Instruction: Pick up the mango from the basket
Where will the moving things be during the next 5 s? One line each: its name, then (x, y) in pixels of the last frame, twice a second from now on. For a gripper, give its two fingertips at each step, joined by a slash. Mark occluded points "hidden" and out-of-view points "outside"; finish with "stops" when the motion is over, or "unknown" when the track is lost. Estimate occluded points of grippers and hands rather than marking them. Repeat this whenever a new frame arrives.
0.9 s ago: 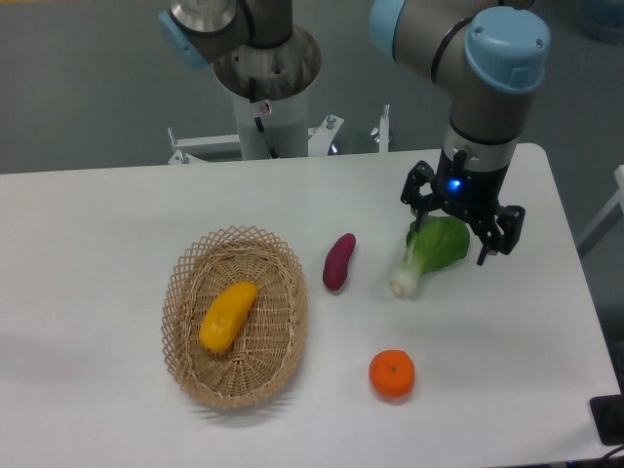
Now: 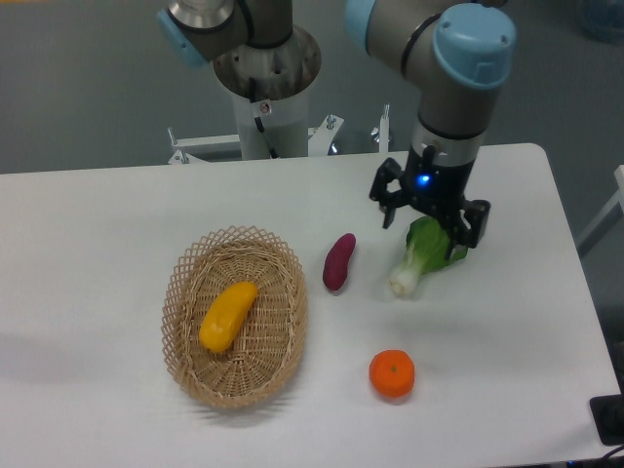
yellow mango: (228, 316) (228, 316) (228, 316) (228, 316) (228, 316) (228, 316) (228, 316) (230, 318) (231, 320) (252, 321) (325, 302)
gripper: (447, 253)/(390, 225) (365, 276)/(310, 250) (296, 301)/(245, 278) (261, 319)/(214, 296) (259, 323)/(213, 300) (250, 323)/(205, 301) (249, 325)/(204, 304) (249, 325)/(212, 308) (243, 324)/(220, 313) (251, 329)/(226, 318) (331, 318)/(303, 307)

